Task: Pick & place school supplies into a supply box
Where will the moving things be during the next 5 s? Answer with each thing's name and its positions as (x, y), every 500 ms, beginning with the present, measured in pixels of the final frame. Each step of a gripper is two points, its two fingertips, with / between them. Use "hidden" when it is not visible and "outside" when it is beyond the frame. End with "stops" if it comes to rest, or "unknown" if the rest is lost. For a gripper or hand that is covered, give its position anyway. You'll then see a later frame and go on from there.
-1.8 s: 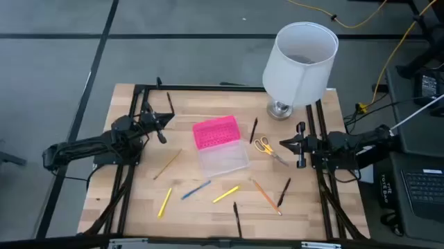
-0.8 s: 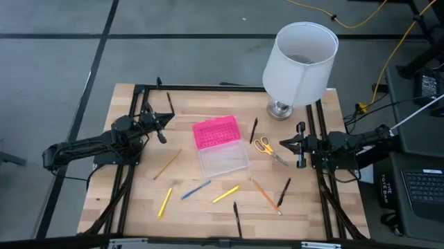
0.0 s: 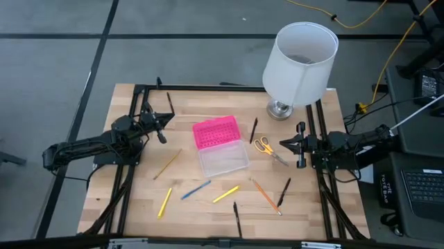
robot's left gripper: (175, 114)/(175, 114) (175, 114)/(175, 114) (175, 114)/(175, 114) (175, 114)/(175, 114) (175, 115)/(175, 116) (178, 122)/(178, 122) (178, 123)/(178, 123) (178, 123)/(178, 123) (179, 127)/(179, 127) (179, 129)/(179, 129) (181, 130)/(181, 130)

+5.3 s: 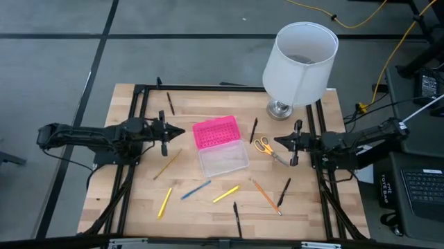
robot's right gripper: (274, 139)/(274, 139) (267, 149)/(267, 149) (261, 150)/(261, 150) (261, 147)/(261, 146) (264, 147)/(266, 142) (265, 143)/(270, 137) (264, 146)/(269, 139) (261, 146)/(266, 140) (259, 146)/(264, 140) stops

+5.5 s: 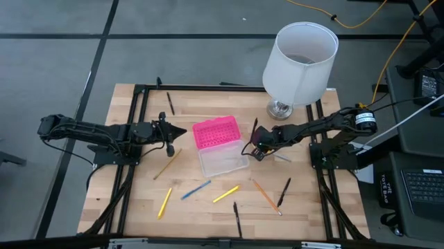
yellow-handled scissors: (270, 151) (272, 151) (271, 149) (268, 149) (261, 150) (252, 148) (230, 147) (219, 148) (218, 151) (219, 155) (219, 157)
robot's right gripper: (260, 146)/(262, 144) (262, 144)/(264, 141) (259, 144)/(260, 142) (259, 150)/(260, 147) (250, 150)/(250, 147) (240, 151)/(240, 147) (218, 151)/(218, 147) (207, 150)/(208, 146) (209, 151)/(211, 148) (208, 153)/(209, 150) (209, 157)/(210, 153)

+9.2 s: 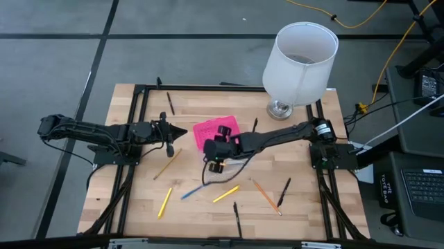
robot's left gripper: (187, 131)/(187, 131) (187, 131)/(187, 131) (187, 131)/(187, 131) (187, 131)/(187, 132) (186, 139)/(187, 139) (178, 149)/(178, 149) (171, 156)/(171, 156) (170, 159)/(170, 159) (166, 156)/(170, 160) (166, 159)/(170, 164) (165, 161)/(168, 165)
robot's right gripper: (209, 152)/(211, 144) (208, 159)/(208, 158) (218, 160)/(218, 159) (235, 149)/(235, 149) (239, 147)/(239, 146) (239, 142)/(239, 141) stops

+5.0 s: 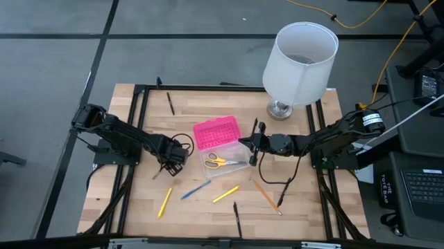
tan wooden pencil: (166, 164) (167, 164) (173, 160) (179, 155) (188, 153) (200, 152) (212, 151) (215, 151) (217, 152) stops
robot's left gripper: (165, 161)/(168, 165) (167, 163)/(169, 165) (169, 162)/(169, 163) (183, 156)/(183, 156) (201, 152)/(201, 153) (213, 155)/(213, 155) (220, 153)/(220, 153) (221, 149)/(221, 149) (222, 152)/(222, 152) (226, 152)/(226, 153) (225, 153)/(225, 154)
robot's right gripper: (238, 141)/(239, 140) (238, 140)/(239, 140) (238, 140)/(239, 139) (238, 140)/(238, 139) (237, 143)/(237, 142) (242, 154)/(242, 153) (245, 157)/(245, 156) stops

